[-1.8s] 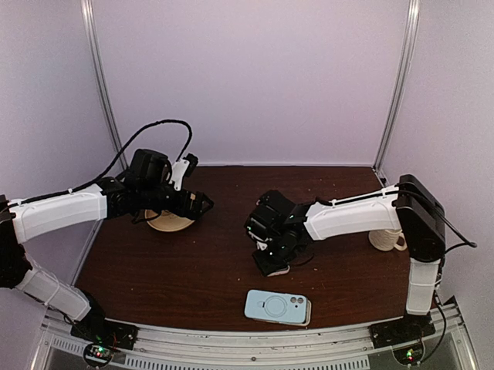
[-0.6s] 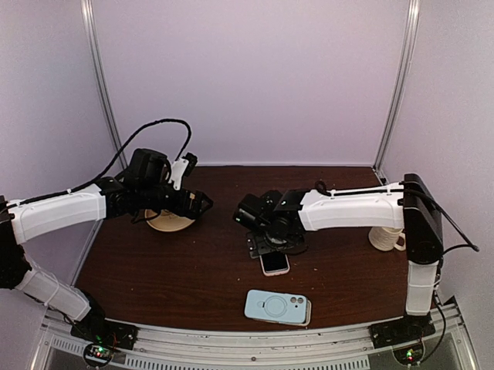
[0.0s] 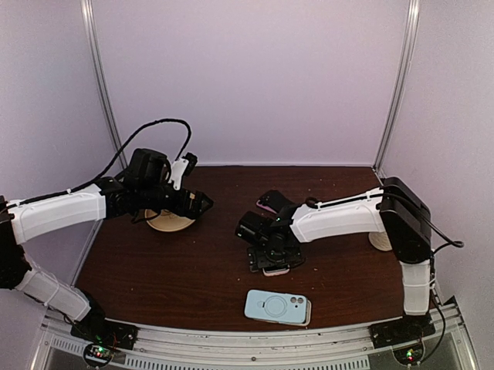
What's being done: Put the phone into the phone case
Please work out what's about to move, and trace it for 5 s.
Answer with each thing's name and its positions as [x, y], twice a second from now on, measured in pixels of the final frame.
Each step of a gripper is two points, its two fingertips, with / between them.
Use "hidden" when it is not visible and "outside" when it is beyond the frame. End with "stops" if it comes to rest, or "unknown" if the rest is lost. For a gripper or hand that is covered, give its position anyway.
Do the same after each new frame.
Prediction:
phone in pale pink case: [272, 251] [270, 251] [270, 251] [271, 251] [272, 251] [272, 251] [272, 251] [271, 251] [270, 251] [270, 249] [267, 238]
robot's right gripper: [258, 263]/[289, 257] [260, 263]/[284, 259] [260, 263]/[285, 258] [266, 260]/[294, 253] [284, 257]/[294, 256] [286, 263]/[290, 262] [266, 257]/[294, 247] [258, 264]/[287, 256] [262, 263]/[285, 256] [263, 263]/[285, 255] [260, 250]/[282, 241]

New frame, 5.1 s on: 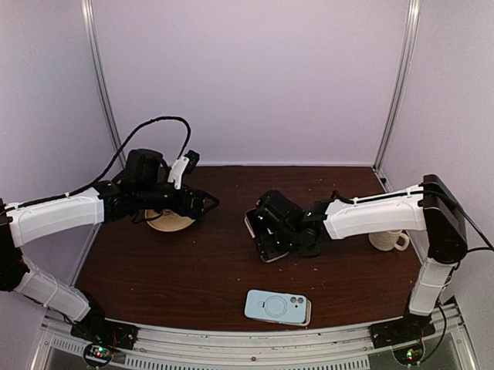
phone in pale pink case: [266, 234] [250, 218] [235, 203] [235, 208] [234, 244] [235, 247] [235, 247] [235, 248] [239, 246] [242, 235] [242, 229]
robot's left gripper: [198, 194]/[218, 203] [214, 189]/[228, 190] [223, 189]/[229, 189] [228, 195]/[231, 196] [230, 232]/[233, 235] [231, 237]/[233, 240] [230, 235]/[234, 241] [233, 239]/[235, 242] [238, 242]/[239, 246] [239, 217]/[239, 222] [239, 217]/[239, 223]
robot's right gripper: [259, 248]/[281, 239] [231, 222]/[255, 210] [227, 221]/[251, 207] [230, 227]/[253, 213] [241, 233]/[267, 211] [224, 215]/[249, 197] [224, 222]/[248, 204] [227, 223]/[250, 201] [256, 233]/[269, 208] [255, 242]/[261, 221] [252, 246]/[254, 232]

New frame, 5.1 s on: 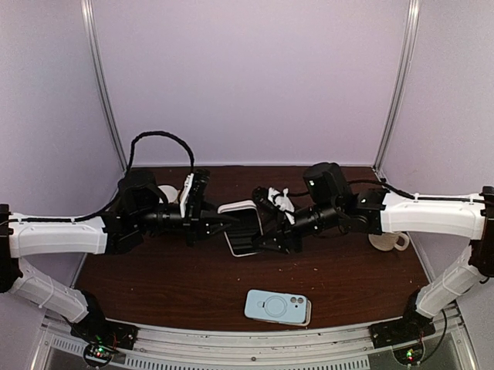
phone in pale pink case: [242, 228] [242, 224] [242, 206] [244, 200] [243, 208] [242, 222] [242, 226] [243, 229] [247, 230] [248, 227] [249, 223]
robot's left gripper: [239, 216]/[239, 221] [237, 211]/[238, 216] [241, 191]/[240, 206] [239, 194]/[239, 197] [240, 204]/[240, 208] [239, 219]/[239, 223] [239, 222]/[240, 226] [240, 223]/[240, 228] [244, 225]/[244, 228] [242, 227]/[243, 231] [244, 218]/[244, 222]
robot's right gripper: [252, 246]/[254, 234] [253, 240]/[254, 236] [253, 222]/[253, 219] [254, 218]/[254, 215] [252, 218]/[256, 193] [255, 213]/[255, 182] [241, 215]/[240, 201] [240, 210]/[240, 207] [244, 212]/[244, 209] [257, 218]/[258, 192] [255, 212]/[255, 206]

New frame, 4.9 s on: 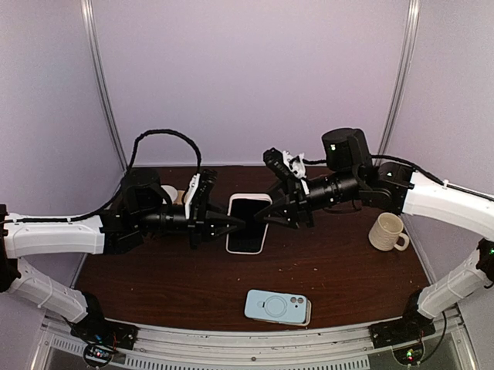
phone in pale pink case: [249, 224] [249, 222] [245, 212] [243, 205] [246, 201] [241, 202] [224, 214] [222, 218] stops
robot's left gripper: [244, 219]/[244, 223] [243, 217]/[243, 221] [239, 203]/[240, 206] [239, 201]/[239, 204] [228, 184]/[236, 209] [171, 189]/[199, 198] [161, 190]/[188, 201] stops
robot's right gripper: [256, 217]/[256, 203] [255, 212]/[255, 205] [255, 213]/[255, 207] [257, 212]/[257, 206] [264, 205]/[264, 204] [248, 212]/[250, 211] [228, 213]/[230, 214] [228, 218]/[229, 219] [230, 221]/[237, 224] [235, 212]/[257, 213] [282, 223]/[305, 204]

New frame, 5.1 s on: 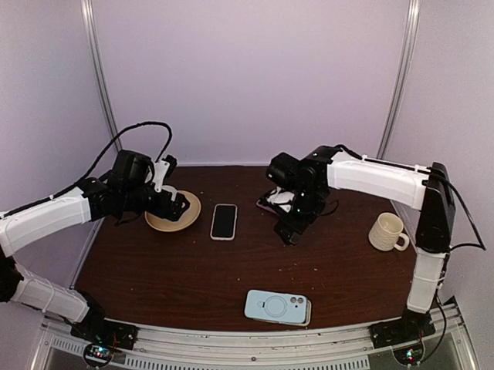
light blue phone case: [276, 307] [276, 307] [276, 307] [276, 307] [272, 307] [270, 305] [269, 304] [269, 304] [269, 304] [274, 297] [269, 264]
robot's left gripper: [163, 195]/[188, 205] [164, 198]/[189, 208] [165, 199]/[190, 209] [167, 200]/[192, 210] [168, 200]/[192, 210] [172, 201]/[194, 212] [220, 262]/[215, 289] [248, 295]/[235, 317] [246, 294]/[240, 304] [247, 293]/[246, 294] [243, 280]/[243, 282]
robot's right gripper: [285, 243]/[304, 220] [244, 306]/[256, 272] [254, 315]/[264, 281] [253, 323]/[261, 290] [255, 318]/[263, 287] [254, 307]/[260, 288] [260, 298]/[269, 283] [260, 280]/[270, 272] [261, 289]/[271, 283] [263, 289]/[272, 283] [279, 253]/[292, 243]

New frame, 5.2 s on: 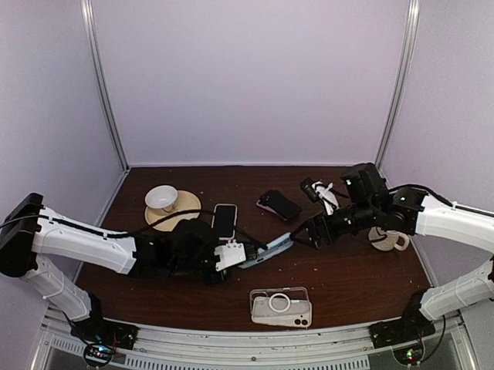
light blue phone case: [266, 251] [250, 187] [252, 175] [257, 192] [269, 249] [273, 255] stops
robot's left gripper: [240, 260]/[240, 262] [234, 208]/[235, 209] [237, 203]/[238, 203] [209, 200]/[233, 210] [183, 202]/[211, 212] [182, 203]/[208, 214] [182, 203]/[208, 215] [187, 189]/[211, 205] [194, 184]/[215, 198] [199, 187]/[219, 202] [200, 189]/[218, 203]
robot's right gripper: [291, 238]/[306, 227] [279, 199]/[297, 195] [259, 180]/[265, 181] [272, 192]/[272, 192] [281, 251]/[282, 251] [284, 255]/[287, 256] [279, 236]/[306, 235] [279, 194]/[301, 178] [272, 201]/[289, 187] [269, 208]/[285, 195] [270, 206]/[284, 194]

